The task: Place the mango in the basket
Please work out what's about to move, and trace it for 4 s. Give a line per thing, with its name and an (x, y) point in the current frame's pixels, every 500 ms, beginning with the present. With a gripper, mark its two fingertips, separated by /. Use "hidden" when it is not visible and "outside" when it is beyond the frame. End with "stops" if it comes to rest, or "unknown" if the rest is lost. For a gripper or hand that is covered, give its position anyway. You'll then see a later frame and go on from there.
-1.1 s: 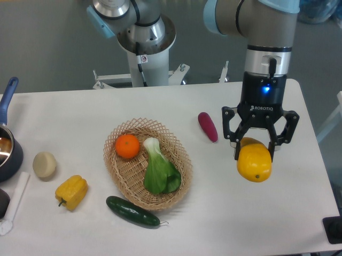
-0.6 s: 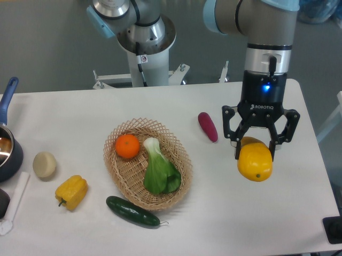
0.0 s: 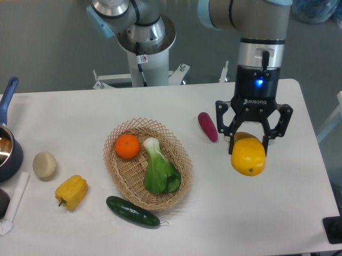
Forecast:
yellow mango: (248, 154) (237, 153) (210, 160) (184, 167) (161, 174) (147, 175) (142, 175) (139, 175) (137, 174)
gripper: (259, 155)/(240, 154) (249, 153)/(231, 153) (218, 153)/(203, 153) (194, 162)/(180, 159) (175, 173)/(163, 171) (159, 175)/(146, 173) (155, 173)/(141, 170) (163, 175)/(135, 168) (202, 182)/(168, 179)

